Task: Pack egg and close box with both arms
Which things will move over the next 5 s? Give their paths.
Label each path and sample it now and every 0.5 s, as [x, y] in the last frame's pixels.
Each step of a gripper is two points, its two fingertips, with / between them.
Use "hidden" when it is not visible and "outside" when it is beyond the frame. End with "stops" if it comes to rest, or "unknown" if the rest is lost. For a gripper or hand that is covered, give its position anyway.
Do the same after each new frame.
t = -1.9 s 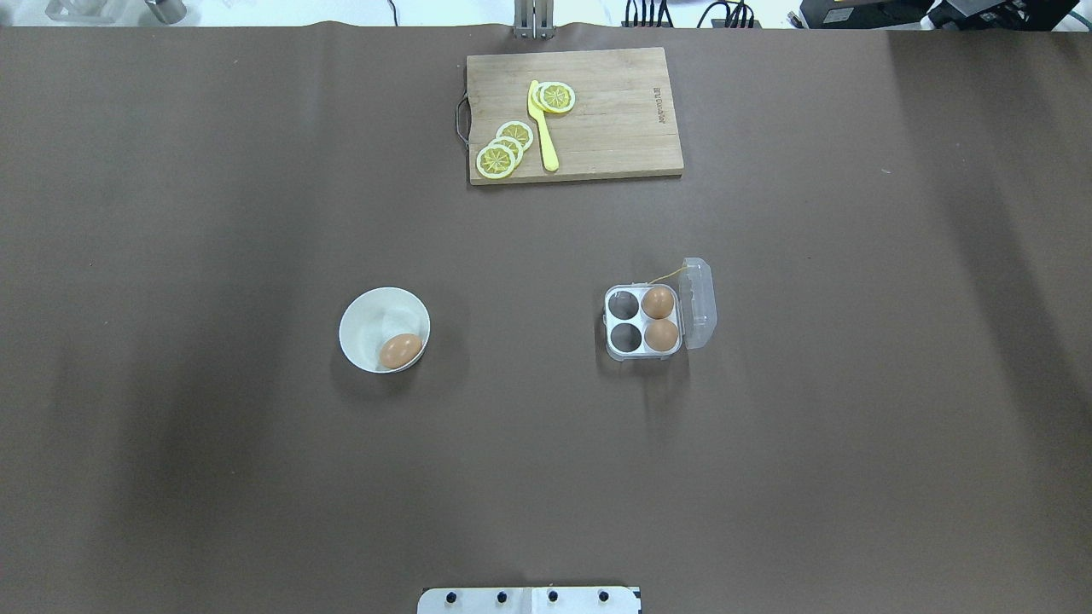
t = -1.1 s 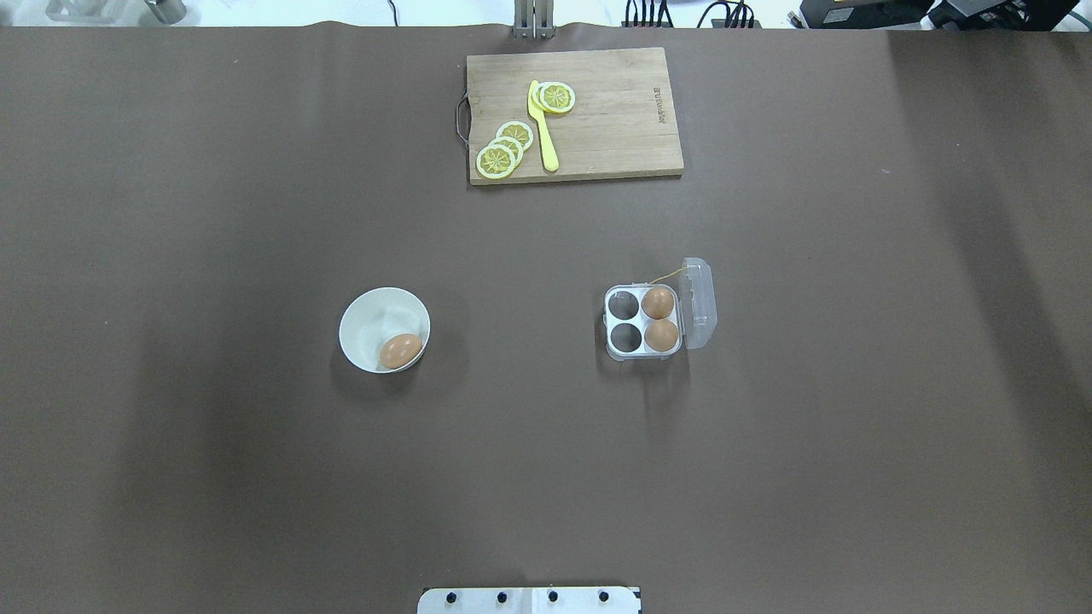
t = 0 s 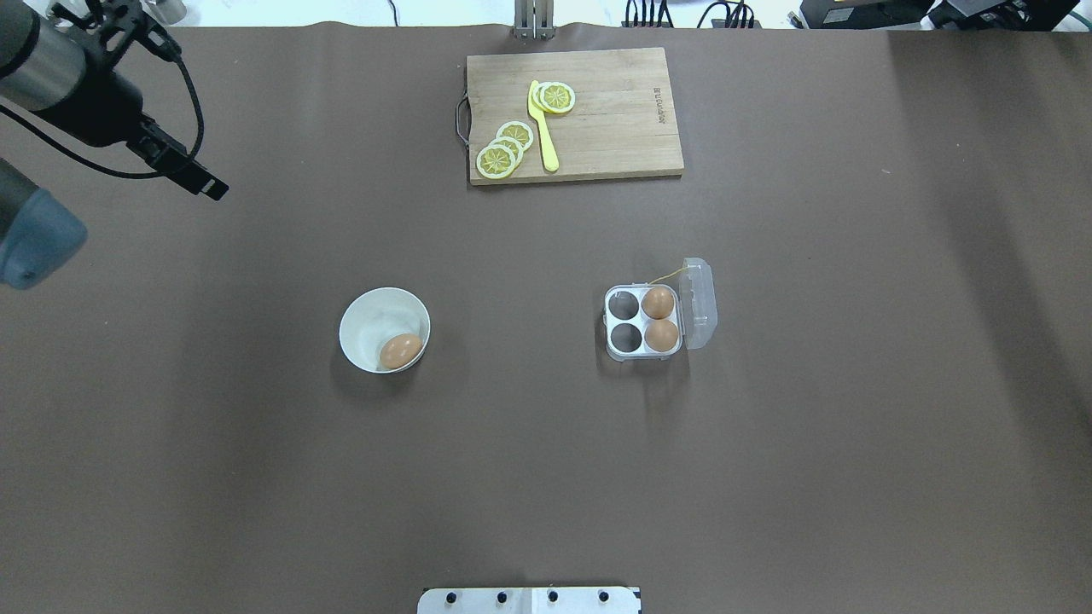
robot's left gripper: [182, 156]/[220, 194] [276, 192]/[310, 235] [333, 217]/[361, 261] [350, 242]/[374, 283] [362, 269]/[385, 310] [369, 282]/[391, 322] [372, 296]/[393, 336] [379, 308]/[399, 346] stops

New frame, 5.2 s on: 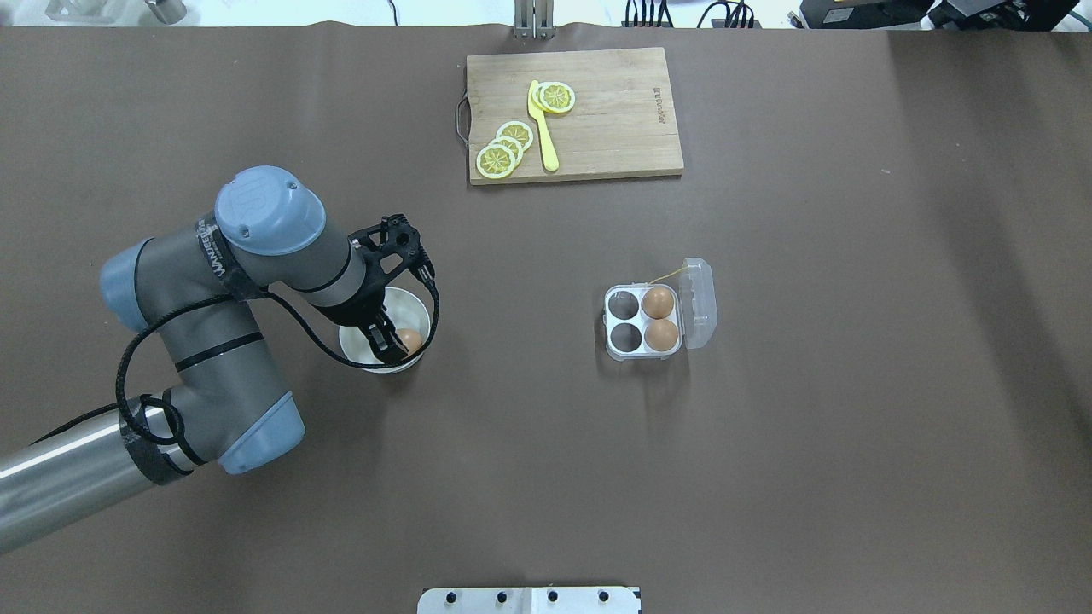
brown egg: [401, 343] [399, 338] [398, 332] [398, 330] [400, 327] [401, 324] [406, 320] [421, 312] [474, 293] [533, 272] [588, 253]
robot's left gripper: [382, 314]/[401, 353] [380, 316]/[399, 354] [383, 319]/[400, 354] [384, 325]/[399, 354] [389, 325]/[402, 351] [392, 320]/[405, 346] [396, 319]/[409, 345] [416, 301]/[429, 328] [466, 272]/[482, 298] [525, 251]/[544, 276] [572, 255]/[592, 278]

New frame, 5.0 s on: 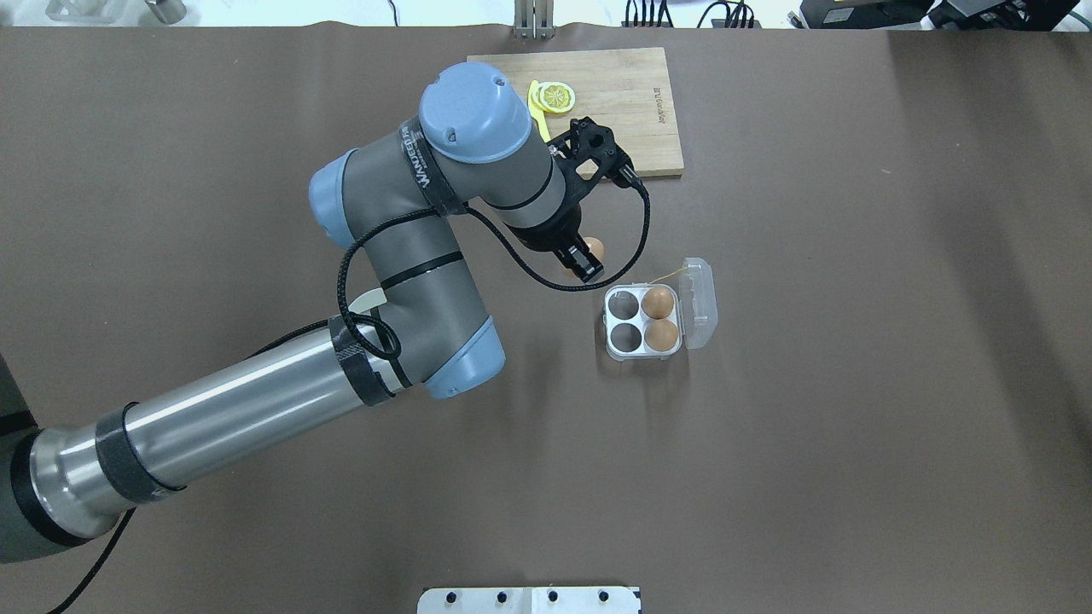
brown egg: [587, 252] [601, 266] [630, 303] [636, 318] [634, 325] [628, 331] stops
robot's left gripper: [569, 253]/[588, 276] [597, 276]/[616, 300] [613, 304]/[632, 328] [621, 317]/[641, 342] [619, 312]/[648, 347] [613, 294]/[653, 341] [555, 224]/[598, 266] [415, 146]/[455, 183] [237, 29]/[288, 55] outside/[66, 12] outside
robot's right gripper: outside outside outside outside outside outside outside outside outside outside [1089, 210]/outside

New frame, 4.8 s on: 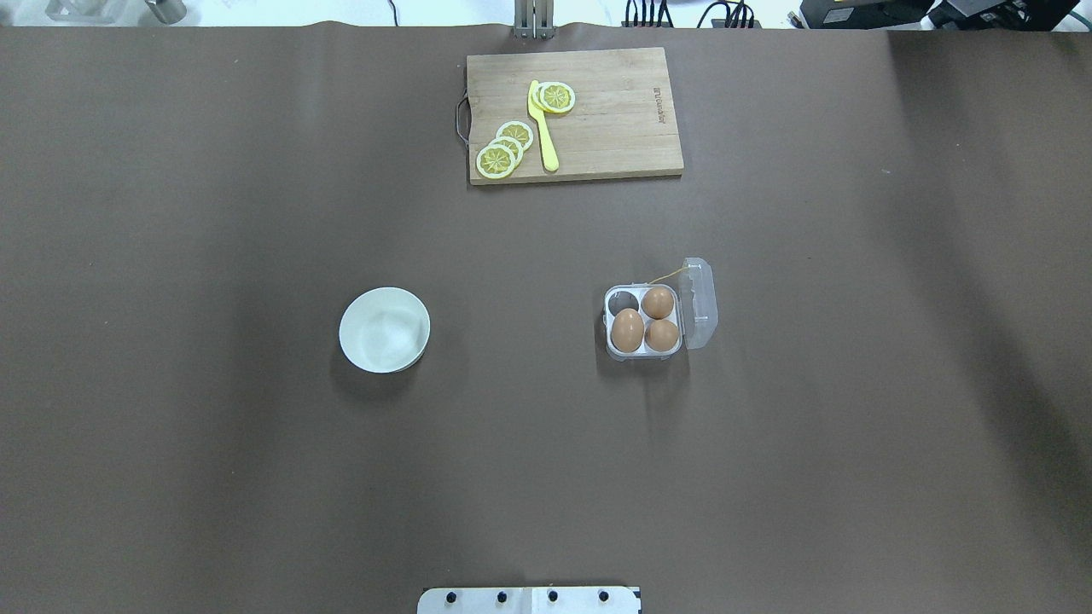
robot's right gripper: outside [1006, 202]/[1011, 200] [903, 239]/[903, 239] [816, 274]/[816, 274] [751, 278]/[751, 278] [725, 280]/[725, 280] [682, 279]/[682, 279] [636, 249]/[636, 249] [684, 136]/[728, 147] [862, 64]/[913, 70] [1031, 93]/[1088, 79]

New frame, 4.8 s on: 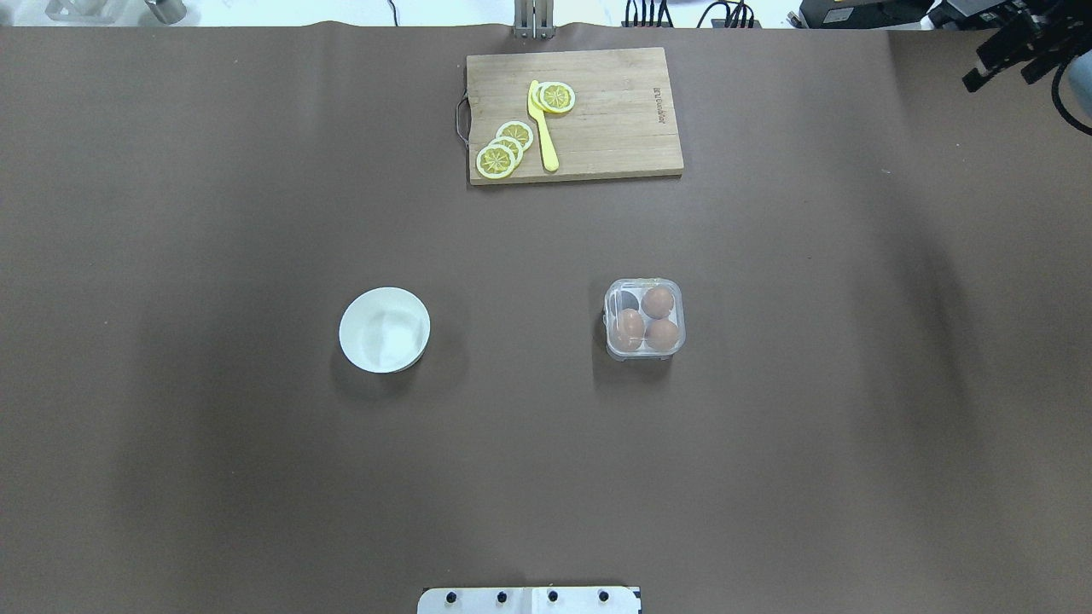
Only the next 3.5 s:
robot's right gripper: [966, 86]/[1019, 79] outside outside outside outside outside outside outside

